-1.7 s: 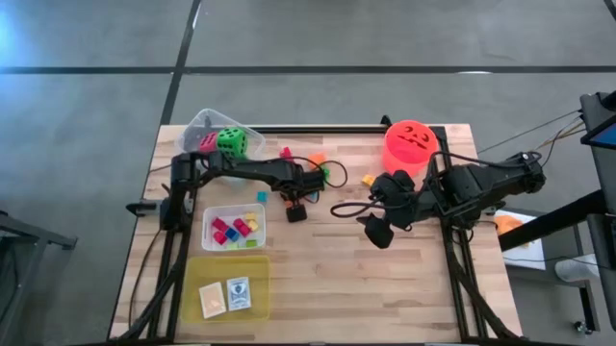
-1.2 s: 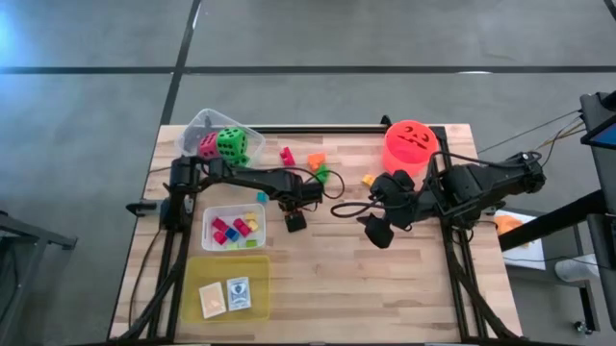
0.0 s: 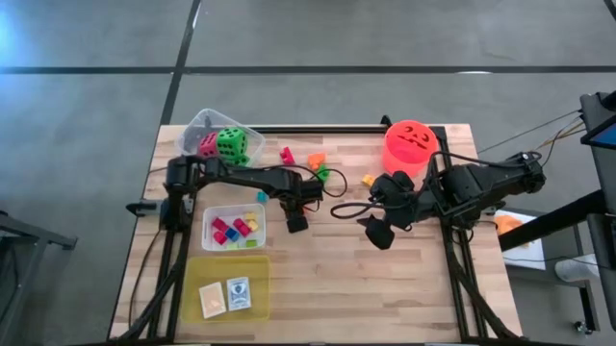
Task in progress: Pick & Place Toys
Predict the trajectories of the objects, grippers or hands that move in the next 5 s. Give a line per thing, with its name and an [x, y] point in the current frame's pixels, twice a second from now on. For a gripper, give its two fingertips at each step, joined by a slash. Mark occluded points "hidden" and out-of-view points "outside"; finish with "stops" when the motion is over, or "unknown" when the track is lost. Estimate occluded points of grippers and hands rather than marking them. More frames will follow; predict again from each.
long orange block: [297, 207] [299, 207] [287, 212] [267, 222] [251, 230] [253, 230] [254, 229] stops
robot's left gripper: [295, 208]/[296, 213] [299, 208]/[301, 213] [287, 214]/[288, 220] [254, 224]/[255, 230] [235, 234]/[236, 240] [237, 236]/[238, 242] [241, 236]/[241, 242] [243, 228]/[246, 247] [244, 189]/[251, 209] [237, 163]/[250, 175] [242, 160]/[253, 170]

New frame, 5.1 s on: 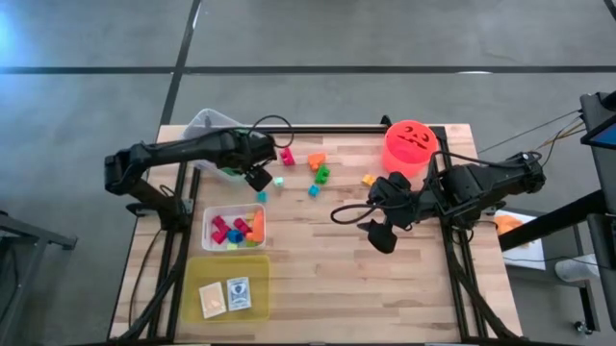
robot's left gripper: [243, 162]/[253, 172] [245, 163]/[252, 169] [250, 163]/[251, 164] [259, 162]/[260, 163] [257, 154]/[258, 155] [260, 152]/[262, 152] [257, 153]/[266, 154] [256, 149]/[269, 154] [276, 154]/[285, 167] [282, 170]/[287, 184] [281, 177]/[281, 190]

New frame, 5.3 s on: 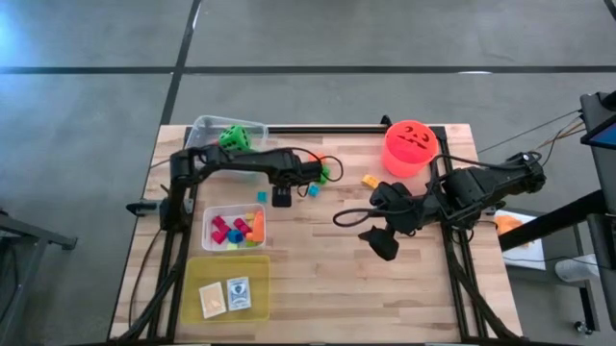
robot's left gripper: [281, 173]/[281, 185] [281, 175]/[280, 194] [280, 179]/[279, 195] [280, 185]/[280, 190] [282, 185]/[282, 190] [289, 201]/[289, 206] [274, 219]/[274, 224] [230, 221]/[234, 224] [223, 225]/[227, 227] stops

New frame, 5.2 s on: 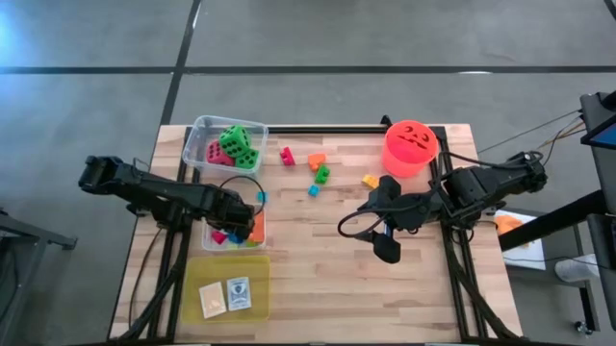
robot's left gripper: [227, 225]/[231, 226] [223, 225]/[235, 231] [221, 226]/[236, 233] [233, 218]/[247, 225] [245, 205]/[258, 214] [244, 206]/[257, 215] [244, 210]/[256, 219] [243, 211]/[256, 220] [244, 211]/[256, 220] [244, 211]/[256, 220] [256, 211]/[268, 218]
robot's right gripper: [355, 237]/[358, 212] [355, 237]/[358, 212] [351, 222]/[357, 199] [357, 188]/[367, 169] [363, 192]/[369, 174] [365, 191]/[368, 174] [369, 192]/[374, 177] [367, 200]/[372, 185] [360, 206]/[363, 198] [360, 209]/[361, 203] [352, 215]/[353, 208]

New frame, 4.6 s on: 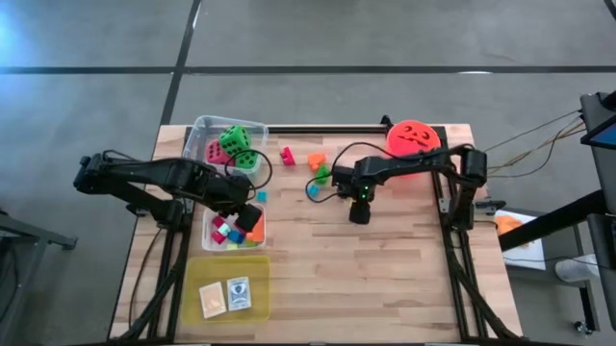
yellow block: hidden hidden [316, 181] [304, 185] [295, 185] [295, 186] [294, 188] hidden hidden hidden hidden
robot's left gripper: [244, 211]/[256, 220] [261, 209]/[272, 216] [289, 197]/[299, 197] [290, 189]/[300, 187] [299, 196]/[307, 192] [303, 196]/[305, 195] [303, 196]/[305, 195] [270, 198]/[273, 199] [231, 209]/[236, 211] [232, 222]/[236, 224] [228, 223]/[232, 225]
robot's right gripper: [359, 210]/[360, 204] [347, 214]/[348, 207] [318, 193]/[319, 184] [304, 197]/[306, 187] [301, 197]/[303, 187] [302, 198]/[303, 188] [301, 212]/[303, 193] [302, 216]/[305, 192] [305, 211]/[313, 191] [308, 218]/[316, 198] [306, 217]/[314, 198]

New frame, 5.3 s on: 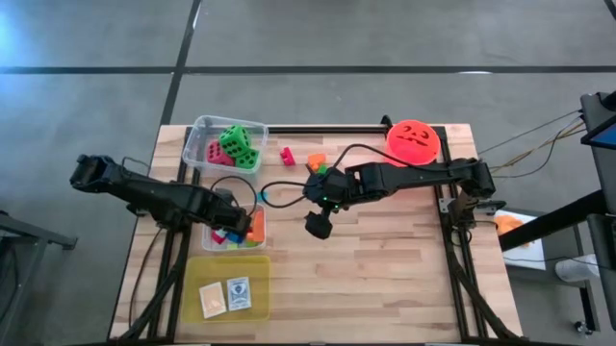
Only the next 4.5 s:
green block: [322, 174] [322, 174] [322, 174] [322, 174] hidden hidden hidden hidden hidden [338, 155]
robot's left gripper: [228, 223]/[232, 224] [227, 222]/[234, 224] [224, 222]/[238, 225] [224, 232]/[238, 235] [240, 221]/[253, 226] [242, 222]/[253, 229] [242, 230]/[251, 238] stops
robot's right gripper: [306, 217]/[314, 198] [306, 218]/[314, 199] [306, 219]/[314, 200] [311, 219]/[316, 198] [308, 210]/[314, 191] [305, 199]/[315, 186] [305, 202]/[315, 187] [307, 193]/[317, 180] [310, 199]/[321, 186] [310, 197]/[320, 184]

